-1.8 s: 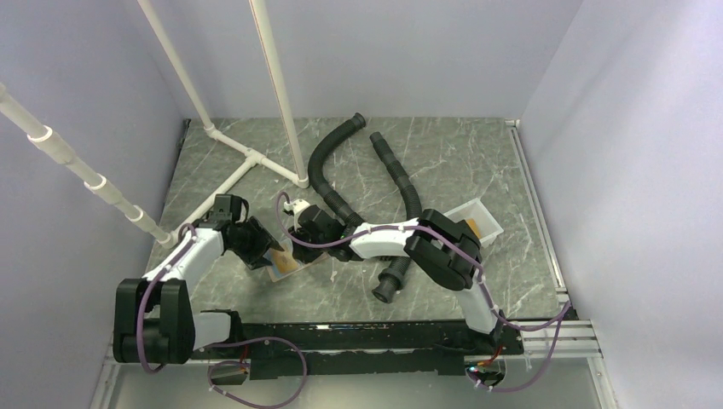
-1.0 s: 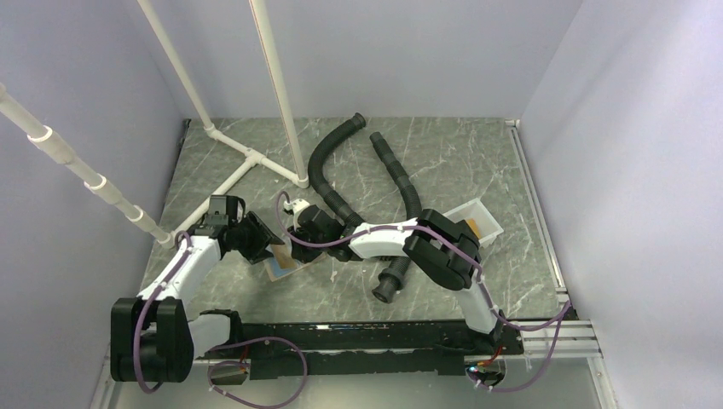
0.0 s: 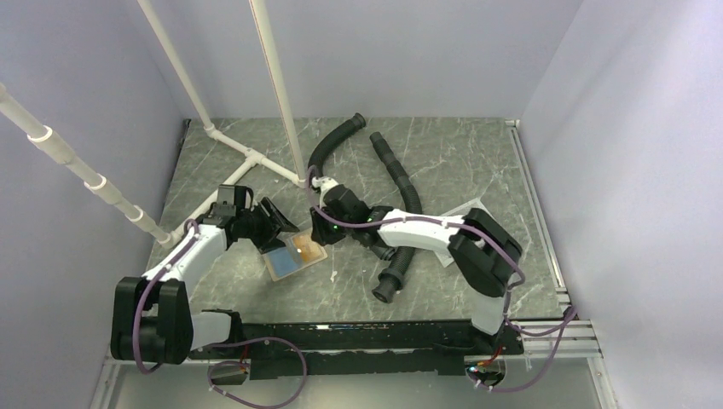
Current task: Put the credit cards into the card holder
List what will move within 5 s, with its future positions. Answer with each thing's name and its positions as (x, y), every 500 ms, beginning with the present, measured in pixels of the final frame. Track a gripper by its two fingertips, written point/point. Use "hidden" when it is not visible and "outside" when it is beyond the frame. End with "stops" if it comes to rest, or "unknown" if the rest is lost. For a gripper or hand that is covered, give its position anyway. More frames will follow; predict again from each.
orange credit card: hidden hidden hidden hidden hidden hidden (470, 238) (470, 238) hidden (456, 237) (411, 219)
robot's left gripper: (285, 243)/(297, 229) (291, 237)/(307, 221) (282, 208)/(303, 198) (283, 211)/(301, 202) (286, 211)/(303, 202) stops
robot's right gripper: (313, 237)/(319, 234) (376, 196)/(392, 192) (444, 205)/(472, 215) (442, 217)/(466, 228) (438, 222)/(456, 230) (442, 228)/(449, 231) (448, 227)/(448, 227) (441, 226)/(458, 233) (439, 230)/(446, 232) (447, 229)/(448, 229) (461, 219)/(461, 219)

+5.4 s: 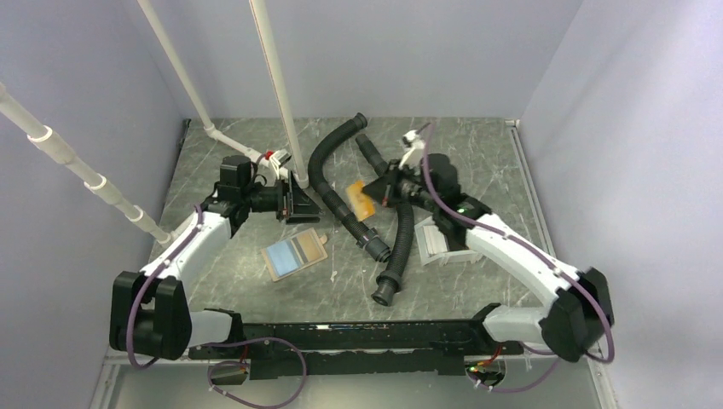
orange credit card: (360, 200) (322, 217) (303, 229) (284, 241) (292, 257) (285, 251) (290, 254) stops
robot's left gripper: (318, 218)/(325, 211) (312, 217)/(320, 210) (313, 210)/(313, 210) (282, 244)/(282, 244) (290, 259)/(290, 259) (282, 253)/(282, 253) (287, 258)/(287, 258) stops
robot's right gripper: (364, 189)/(364, 189) (330, 195)/(330, 195) (322, 199)/(325, 199) (309, 255)/(311, 254) (323, 250)/(324, 249) (321, 250)/(323, 248) (311, 247)/(313, 246) stops

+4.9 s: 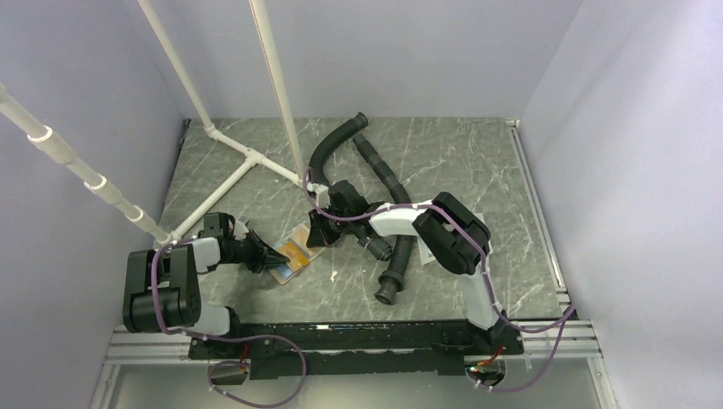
orange credit card: (294, 255) (294, 254) (293, 253) (293, 252) (294, 249) (295, 245) (296, 243) stops
robot's left gripper: (288, 260)/(288, 260) (286, 258)/(286, 258) (285, 257)/(285, 257) (285, 255)/(285, 255) (287, 251)/(287, 251) (288, 248)/(288, 248) (290, 245)/(290, 245) (295, 240)/(295, 240) (294, 241)/(301, 234) (272, 244)/(292, 229) (280, 227)/(300, 217)
robot's right gripper: (308, 245)/(309, 244) (308, 245)/(309, 244) (305, 245)/(309, 242) (306, 243)/(311, 240) (307, 242)/(310, 241) (312, 238)/(318, 236) (313, 234)/(317, 233) (313, 233)/(314, 232) (313, 232)/(314, 232) (321, 233)/(328, 229) (418, 201)/(449, 200)

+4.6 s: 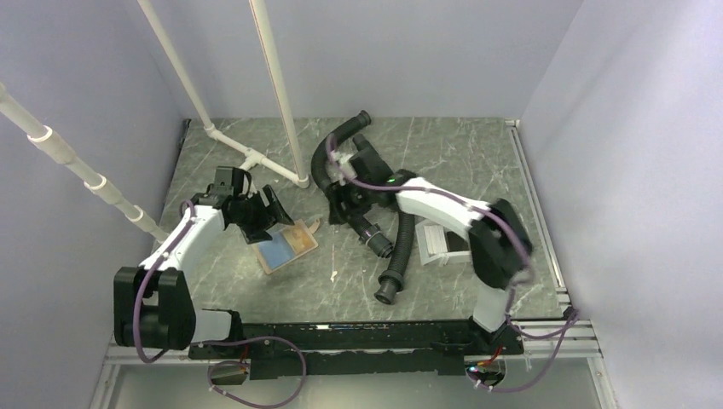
orange credit card: hidden (470, 243) hidden (468, 243) (464, 242) (452, 226) (392, 220) (298, 233) (289, 230) (292, 236) (291, 239)
robot's left gripper: (272, 237)/(292, 223) (281, 227)/(301, 218) (284, 226)/(303, 219) (284, 226)/(304, 219) (284, 227)/(304, 219) (284, 227)/(304, 220) (256, 235)/(272, 222) (252, 259)/(266, 243) (254, 265)/(265, 251) stops
robot's right gripper: (331, 221)/(346, 213) (431, 215)/(461, 221) (425, 230)/(450, 239) (426, 232)/(442, 239) (432, 232)/(438, 234) (442, 231)/(442, 231) (388, 187)/(388, 187) (296, 227)/(296, 227) (290, 226)/(290, 226) (293, 234)/(293, 234) (295, 236)/(295, 236)

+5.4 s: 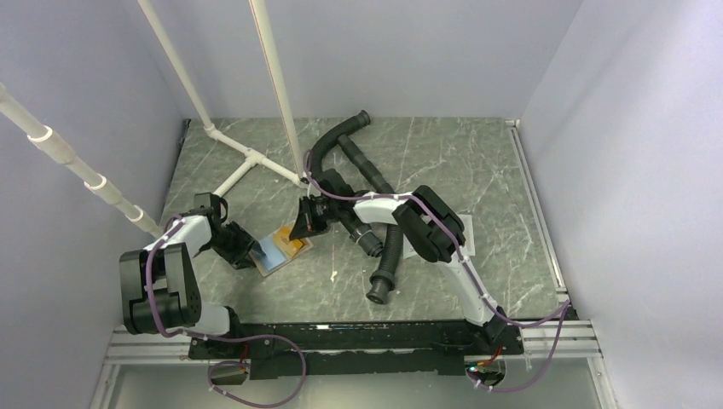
robot's left gripper: (255, 265)/(264, 254) (259, 263)/(264, 256) (260, 262)/(265, 255) (261, 259)/(266, 253) (253, 260)/(262, 248) (256, 257)/(257, 257) (257, 257)/(257, 256) (253, 257)/(259, 249) (254, 257)/(267, 241) (264, 252)/(275, 235) (265, 250)/(276, 233)
robot's right gripper: (290, 238)/(290, 238) (284, 237)/(284, 237) (280, 241)/(281, 241) (283, 241)/(287, 238) (283, 243)/(287, 240) (282, 244)/(288, 241) (276, 251)/(283, 245) (283, 249)/(292, 241) (285, 246)/(287, 244) stops

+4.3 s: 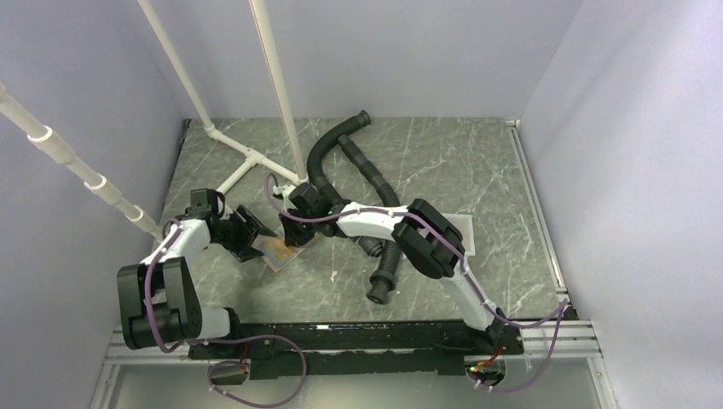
orange credit card: (281, 245) (281, 245) (281, 245) (281, 245) (281, 245) (281, 245) (286, 243) (289, 240) stops
robot's left gripper: (263, 252)/(274, 235) (264, 252)/(276, 234) (266, 249)/(276, 233) (265, 251)/(277, 233) (265, 250)/(277, 232) (267, 250)/(278, 233) (269, 243)/(278, 228) (287, 230)/(299, 215) (288, 223)/(303, 208) (289, 237)/(305, 223) (290, 238)/(305, 224)
robot's right gripper: (287, 243)/(288, 243) (287, 242)/(288, 241) (287, 242)/(287, 241) (287, 242)/(287, 241) (287, 242)/(287, 242) (287, 242)/(287, 242) (287, 241)/(288, 241) (349, 190)/(365, 185) (414, 233)/(437, 236) (411, 233)/(436, 240) (412, 229)/(428, 236)

